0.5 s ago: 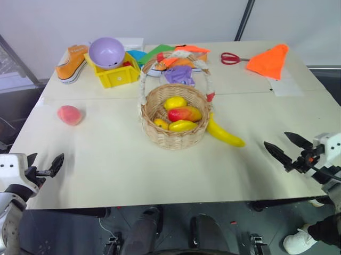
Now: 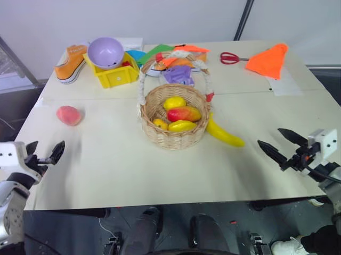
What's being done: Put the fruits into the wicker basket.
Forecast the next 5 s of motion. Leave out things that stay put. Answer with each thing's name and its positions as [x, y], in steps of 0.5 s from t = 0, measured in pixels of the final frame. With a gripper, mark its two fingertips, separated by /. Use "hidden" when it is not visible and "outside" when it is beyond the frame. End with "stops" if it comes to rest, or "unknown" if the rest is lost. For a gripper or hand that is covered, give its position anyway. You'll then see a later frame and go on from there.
pink peach: [69, 115] [69, 115] [69, 115] [104, 111] [148, 106] [174, 111] [174, 113] [175, 113] [170, 114] [169, 113] [165, 113]
yellow banana: [222, 133] [222, 133] [222, 133] [222, 133] [222, 133] [222, 133] [224, 133] [224, 129] [182, 114] [184, 103] [183, 104]
left gripper: [38, 141]/[64, 141] [46, 125]/[71, 126] [54, 110]/[78, 112] [93, 105]/[114, 113] [139, 97]/[159, 112] [173, 101]/[185, 122] [173, 120]/[179, 148] [158, 116]/[166, 141] [135, 110]/[145, 132] [140, 110]/[152, 132] [143, 107]/[155, 130]
right gripper: [257, 140]/[278, 129] [222, 148]/[237, 127] [186, 155]/[196, 125] [196, 150]/[207, 122] [207, 142]/[220, 118] [212, 140]/[227, 121] [215, 140]/[228, 127] [222, 140]/[231, 133] [185, 133]/[194, 121] [173, 117]/[188, 99] [196, 115]/[209, 94]

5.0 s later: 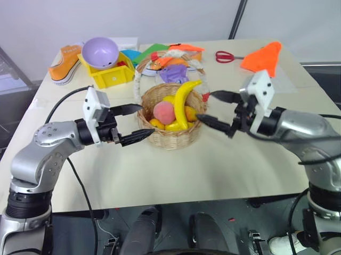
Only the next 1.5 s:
pink peach: [165, 113] [202, 103] [239, 94] [272, 87]
yellow banana: [183, 104] [222, 97] [260, 90] [296, 85]
wicker fruit basket: [171, 109] [209, 101] [248, 94] [281, 88]
left gripper: [143, 107]/[155, 130] [156, 105]/[167, 129] [168, 103]/[179, 128] [176, 101]/[188, 126]
right gripper: [196, 115]/[209, 94] [236, 106]/[247, 92] [276, 97]/[285, 90] [305, 93]/[312, 91]

